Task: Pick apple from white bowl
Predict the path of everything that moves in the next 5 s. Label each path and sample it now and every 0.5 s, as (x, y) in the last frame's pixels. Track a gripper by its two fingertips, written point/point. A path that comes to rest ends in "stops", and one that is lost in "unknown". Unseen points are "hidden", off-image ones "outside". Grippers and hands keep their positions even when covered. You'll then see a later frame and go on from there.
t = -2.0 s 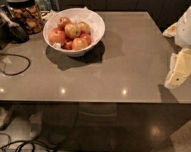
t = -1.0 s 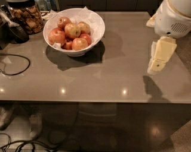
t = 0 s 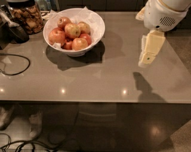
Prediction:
robot gripper: (143, 65)/(137, 18) (132, 61)/(125, 16) (121, 53)/(116, 10) (111, 44)/(111, 5) (107, 39)/(107, 3) (103, 34)/(104, 1) (98, 28)/(101, 0) (96, 25)/(98, 0) (91, 25)/(94, 0) (84, 22)/(86, 0) (80, 23)/(80, 1)

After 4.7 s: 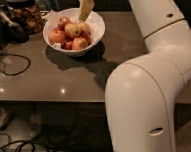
robot gripper: (82, 21)/(83, 0) (79, 23)/(78, 1) (76, 26)/(75, 4) (74, 28)/(73, 6) (74, 30)/(73, 9) (75, 33)/(75, 12) (75, 33)/(75, 15) (75, 33)/(76, 16) (75, 34)/(75, 16) (74, 35)/(74, 16) (72, 35)/(73, 16)

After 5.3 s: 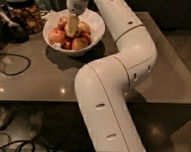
yellow-red apple: (73, 31) (73, 31) (73, 31) (73, 31) (73, 31) (73, 30) (73, 30) (72, 30) (70, 25) (68, 18) (65, 11)
robot gripper: (70, 36)/(71, 16) (70, 36)/(71, 17) (71, 37)/(72, 17) (72, 37)/(73, 18) (72, 38)/(74, 20) (72, 37)/(74, 23) (73, 37)/(75, 24) (72, 37)/(74, 24) (70, 32)/(73, 19) (68, 25)/(70, 11) (65, 18)/(67, 4)

